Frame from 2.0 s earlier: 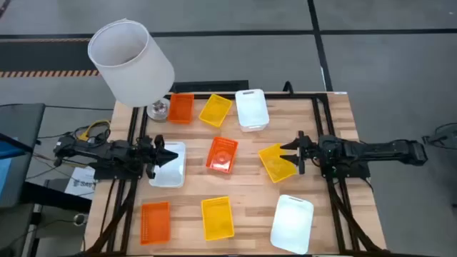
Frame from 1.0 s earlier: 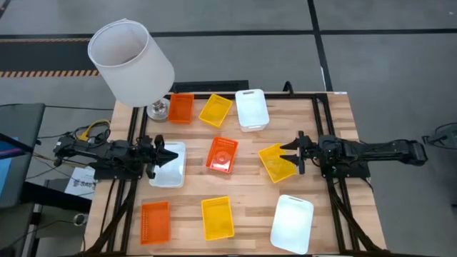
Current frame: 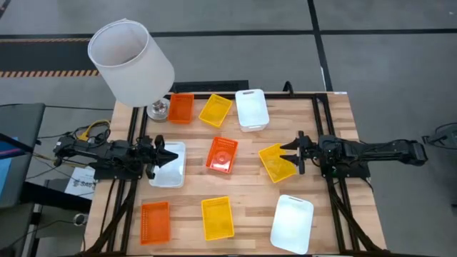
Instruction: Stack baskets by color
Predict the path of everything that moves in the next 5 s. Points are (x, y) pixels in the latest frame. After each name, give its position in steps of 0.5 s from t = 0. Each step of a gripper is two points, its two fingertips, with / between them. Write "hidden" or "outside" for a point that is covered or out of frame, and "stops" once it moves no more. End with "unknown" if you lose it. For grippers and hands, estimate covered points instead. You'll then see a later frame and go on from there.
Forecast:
robot's left gripper: (178, 156)/(178, 157) (178, 155)/(178, 156) (178, 147)/(178, 147) (171, 137)/(169, 138) (162, 121)/(158, 122) (172, 120)/(170, 122) (168, 138)/(171, 139) (156, 143)/(161, 144) (170, 150)/(178, 153) (175, 158)/(185, 161) (181, 163)/(190, 166)
robot's right gripper: (280, 157)/(281, 148) (280, 156)/(281, 148) (280, 152)/(281, 144) (281, 144)/(281, 141) (283, 135)/(282, 135) (293, 118)/(291, 116) (282, 125)/(287, 121) (269, 133)/(276, 129) (278, 135)/(286, 132) (282, 143)/(290, 140) (283, 148)/(291, 144)

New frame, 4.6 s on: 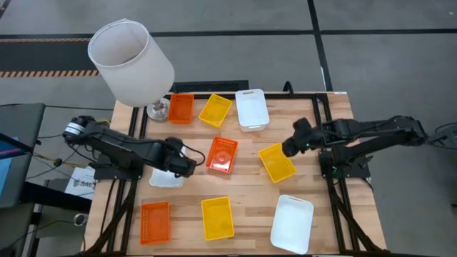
white plastic basket: (168, 164) (169, 164) (169, 164) (174, 161) (196, 147) (224, 107) (245, 96) (244, 100) (241, 102) (238, 102) (237, 105)
white plastic basket: (252, 110) (252, 110) (252, 110) (252, 110) (252, 110) (252, 110) (252, 110) (246, 111) (243, 111) (240, 110) (238, 112)
robot's left gripper: (175, 159)/(185, 162) (181, 163)/(191, 166) (181, 172)/(190, 174) (186, 179)/(186, 179) (211, 158)/(211, 158) (239, 114)/(239, 114) (261, 104)/(261, 104) (256, 109)/(256, 109) (253, 106)/(253, 106) (251, 108)/(251, 108) (247, 112)/(247, 112)
robot's right gripper: (282, 145)/(290, 141) (283, 149)/(291, 145) (283, 150)/(291, 145) (283, 150)/(290, 145) (285, 148)/(292, 143) (290, 138)/(297, 135) (290, 134)/(298, 132) stops

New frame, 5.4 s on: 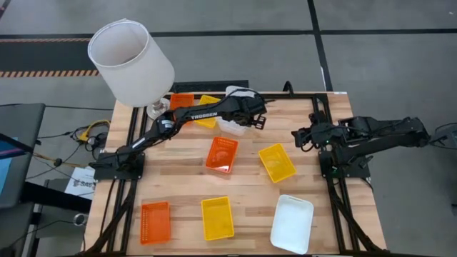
white plastic basket: (236, 109) (239, 109) (243, 111) (245, 116) stops
white plastic basket: (237, 114) (239, 115) (246, 119) stops
white plastic basket: (292, 224) (292, 224) (292, 224) (292, 224) (292, 224) (294, 224) (295, 224) (297, 224) (297, 224) (276, 211) (258, 198)
robot's left gripper: (247, 120)/(247, 120) (247, 122)/(249, 123) (246, 120)/(257, 123) (248, 119)/(259, 122) (253, 138)/(261, 145) (237, 141)/(245, 151) (220, 138)/(227, 148) (214, 139)/(220, 151) (214, 139)/(220, 151) (211, 140)/(218, 151) (205, 135)/(213, 146)
robot's right gripper: (290, 133)/(298, 131) (290, 132)/(298, 130) (290, 132)/(298, 130) (290, 133)/(298, 130) (291, 155)/(297, 152) (309, 211)/(316, 207) (299, 228)/(308, 226) (305, 231)/(316, 228) (308, 232)/(320, 230) (280, 210)/(290, 207) (251, 174)/(260, 171)

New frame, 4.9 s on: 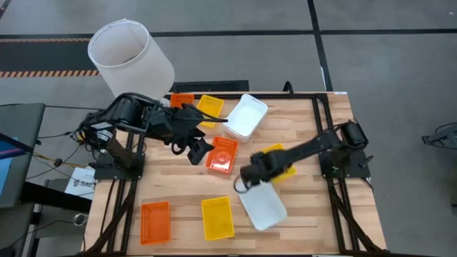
white plastic basket: (261, 202) (250, 180) (248, 176) stops
robot's left gripper: (205, 136)/(213, 147) (205, 133)/(214, 144) (208, 147)/(212, 163) (233, 154)/(233, 170) (236, 125)/(244, 137) (236, 126)/(236, 137) (233, 126)/(232, 137) (232, 124)/(232, 130) (234, 130)/(234, 130) (242, 128)/(242, 129) (240, 129)/(242, 136)
robot's right gripper: (256, 180)/(265, 176) (246, 157)/(253, 155) (257, 139)/(263, 137) (281, 140)/(286, 139) (286, 150)/(291, 148) (287, 154)/(292, 152) stops

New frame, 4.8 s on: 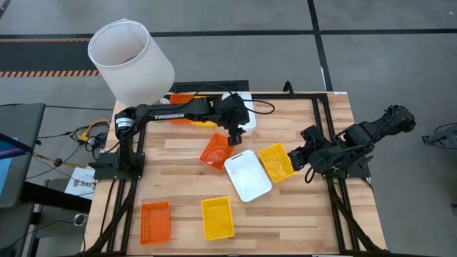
white plastic basket: (248, 176) (248, 176) (248, 176) (248, 176) (249, 176) (254, 179) (251, 155) (242, 112) (240, 98) (241, 106) (241, 106)
yellow plastic basket: (277, 163) (277, 163) (277, 163) (277, 163) (279, 162) (288, 158) stops
robot's left gripper: (245, 125)/(246, 132) (231, 155)/(237, 160) (234, 172)/(241, 176) (233, 184)/(241, 184) (234, 187)/(241, 186) (241, 180)/(241, 180) (241, 162)/(241, 162) (230, 111)/(230, 111) (224, 98)/(224, 98) (227, 107)/(227, 107) (225, 108)/(225, 108)
robot's right gripper: (287, 155)/(291, 153) (287, 154)/(291, 152) (287, 154)/(292, 152) (289, 159)/(293, 155) (290, 159)/(294, 155) (290, 159)/(294, 155) (295, 156)/(298, 152) (293, 149)/(297, 145) (292, 142)/(297, 139) stops

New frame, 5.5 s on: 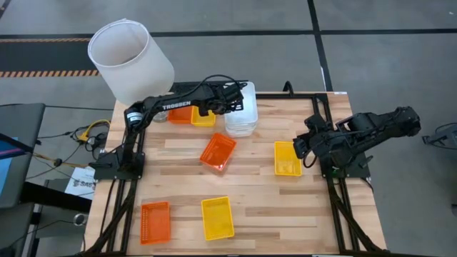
robot's left gripper: (225, 108)/(225, 108) (225, 108)/(228, 108) (225, 108)/(232, 108) (230, 109)/(230, 109) (229, 108)/(229, 108) (233, 111)/(233, 111) (233, 110)/(239, 110) (213, 103)/(223, 105) (187, 104)/(195, 108) (181, 106)/(189, 109) (185, 107)/(193, 110)

